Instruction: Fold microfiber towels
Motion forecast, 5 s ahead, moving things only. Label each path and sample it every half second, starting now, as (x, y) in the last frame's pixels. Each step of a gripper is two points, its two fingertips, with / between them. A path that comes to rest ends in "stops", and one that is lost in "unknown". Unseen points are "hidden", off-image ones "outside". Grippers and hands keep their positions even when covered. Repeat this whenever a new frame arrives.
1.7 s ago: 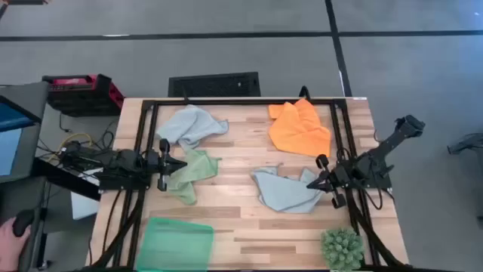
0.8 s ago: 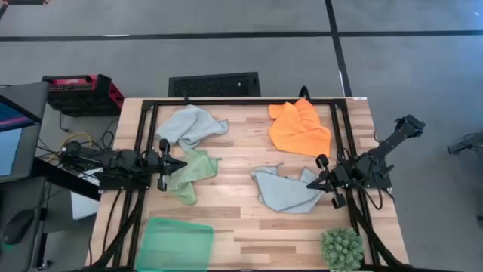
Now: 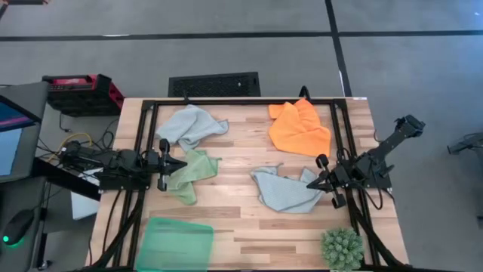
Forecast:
robot's left gripper: (188, 165)/(188, 165) (188, 165)/(188, 165) (185, 161)/(185, 161) (187, 149)/(187, 149) (198, 155)/(198, 155) (205, 156)/(205, 156) (215, 150)/(216, 154) (225, 155)/(226, 162) stops
robot's right gripper: (307, 188)/(306, 186) (307, 188)/(306, 186) (309, 186)/(308, 184) (310, 185)/(309, 183) (307, 172)/(307, 172) (307, 171)/(307, 171) (307, 172)/(307, 171) (312, 175)/(312, 175) (306, 172)/(309, 169) stops

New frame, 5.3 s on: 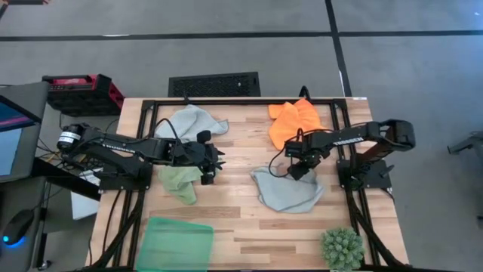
light gray microfiber towel: (288, 191) (288, 191) (288, 191) (288, 190) (286, 186) (280, 181) (276, 180) stops
robot's left gripper: (225, 155)/(226, 161) (225, 155)/(226, 162) (224, 155)/(225, 162) (224, 155)/(225, 162) (223, 155)/(224, 162) (234, 165)/(234, 171) (243, 166)/(243, 172) (252, 166)/(253, 172) (252, 162)/(254, 168) stops
robot's right gripper: (303, 170)/(308, 167) (304, 169)/(309, 165) (304, 168)/(308, 165) (305, 170)/(309, 166) (301, 157)/(301, 157) (293, 144)/(293, 144) (292, 134)/(292, 134) stops

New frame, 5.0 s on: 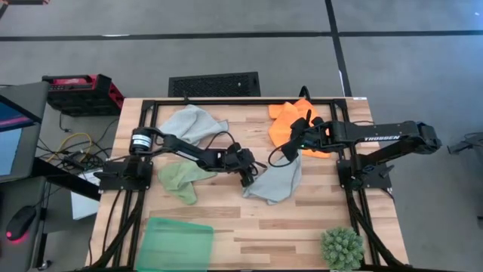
light gray microfiber towel: (276, 180) (276, 180) (273, 176) (265, 165) (259, 159) (257, 159) (255, 164) (258, 169) (257, 175) stops
robot's left gripper: (252, 162)/(254, 168) (254, 164)/(254, 166) (252, 157)/(252, 157) (244, 139)/(244, 139) (235, 125)/(235, 125) (237, 131)/(237, 131) (240, 146)/(240, 146) (234, 163)/(234, 163) (231, 171)/(231, 171) (230, 167)/(230, 167) (230, 164)/(230, 164)
robot's right gripper: (292, 136)/(292, 136) (292, 136)/(292, 136) (293, 136)/(293, 136) (294, 137)/(295, 137) (293, 157)/(293, 157) (283, 166)/(285, 162) (263, 166)/(265, 154) (250, 156)/(250, 145) (246, 161)/(244, 152) (251, 153)/(251, 145) (253, 147)/(254, 139)

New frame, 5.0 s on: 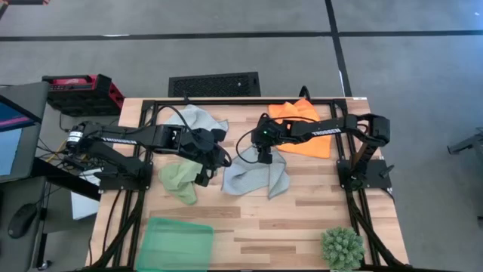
robot's right gripper: (253, 147)/(254, 139) (253, 149)/(253, 141) (254, 157)/(254, 150) (257, 156)/(257, 149) (257, 154)/(257, 150) (257, 152)/(257, 151) (258, 155)/(258, 150) (258, 154)/(259, 149) (263, 149)/(263, 146) stops

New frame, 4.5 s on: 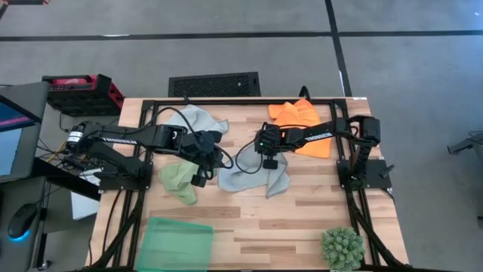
light gray microfiber towel: (254, 169) (254, 169) (254, 169) (254, 159) (255, 150) (255, 140) (258, 115) (259, 106) (260, 102) stops
robot's left gripper: (224, 166)/(224, 166) (224, 166)/(224, 166) (223, 166)/(223, 166) (221, 158)/(221, 158) (219, 141)/(219, 141) (214, 115)/(214, 115) (217, 86)/(217, 86) (217, 80)/(217, 80) (217, 97)/(217, 97) (211, 76)/(211, 76) (211, 73)/(211, 73)
robot's right gripper: (264, 149)/(264, 147) (264, 149)/(264, 144) (264, 146)/(264, 146) (264, 141)/(264, 141) (274, 127)/(274, 127) (284, 112)/(284, 112) (293, 90)/(293, 90) (297, 84)/(297, 84) (294, 106)/(294, 106) (302, 88)/(302, 88) (305, 83)/(305, 83)

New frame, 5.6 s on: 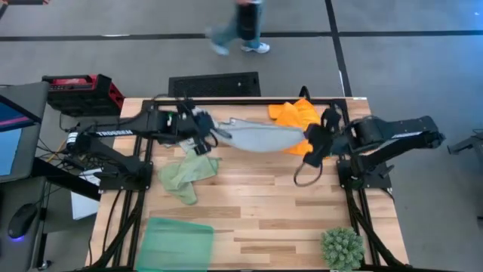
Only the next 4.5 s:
light gray microfiber towel: (262, 135) (257, 150) (255, 162) (256, 158) (257, 154) stops
robot's left gripper: (208, 125)/(208, 125) (205, 165)/(205, 165) (200, 184)/(200, 184) (203, 159)/(203, 159) (204, 144)/(204, 144) (209, 133)/(209, 133) (213, 131)/(213, 131) (212, 127)/(212, 128) (212, 127)/(217, 133) (220, 143)/(222, 150)
robot's right gripper: (304, 134)/(304, 134) (295, 177)/(295, 177) (294, 198)/(294, 198) (299, 175)/(299, 175) (299, 157)/(299, 157) (307, 147)/(307, 147) (307, 145)/(307, 145) (297, 145)/(300, 142) (297, 145)/(302, 138) (291, 177)/(291, 169)

